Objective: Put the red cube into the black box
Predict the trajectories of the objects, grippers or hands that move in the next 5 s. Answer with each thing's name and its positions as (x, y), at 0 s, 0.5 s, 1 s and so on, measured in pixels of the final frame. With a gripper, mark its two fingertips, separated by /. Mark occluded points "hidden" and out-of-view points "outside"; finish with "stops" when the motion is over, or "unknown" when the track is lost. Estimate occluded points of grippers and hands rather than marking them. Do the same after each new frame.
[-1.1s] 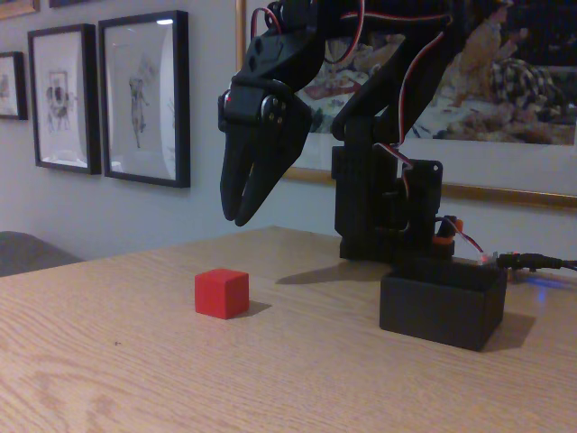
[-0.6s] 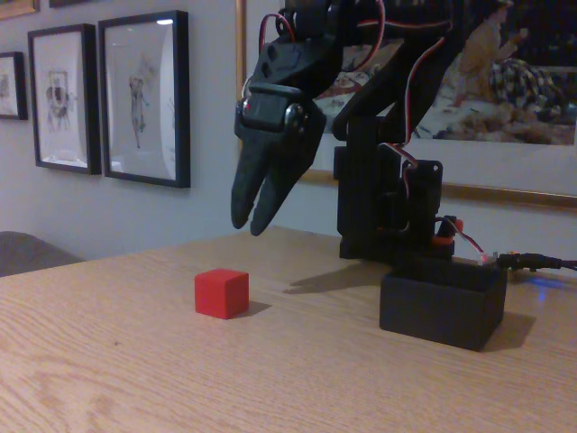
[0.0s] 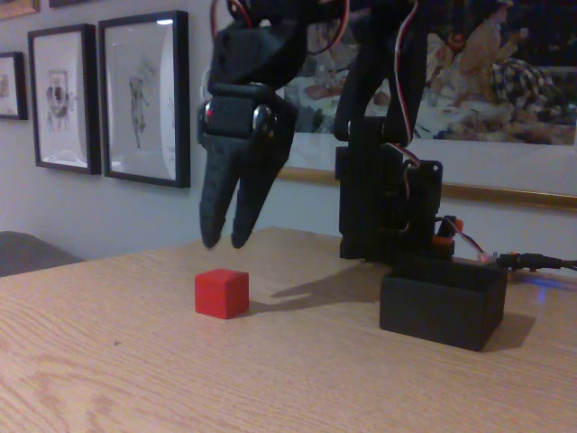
red cube: (222, 293) (222, 293) (224, 292) (228, 291) (317, 240) (427, 176) (472, 238) (451, 287) (432, 293) stops
black robot gripper: (209, 246)/(237, 247) (197, 276)/(235, 267) (202, 293)/(240, 277) (212, 304)/(242, 283) (316, 254)/(319, 234) (443, 189)/(415, 172) (488, 230)/(453, 218) (450, 217)/(421, 211) (336, 171)/(330, 176) (241, 168)/(253, 180) (251, 206)/(259, 215)

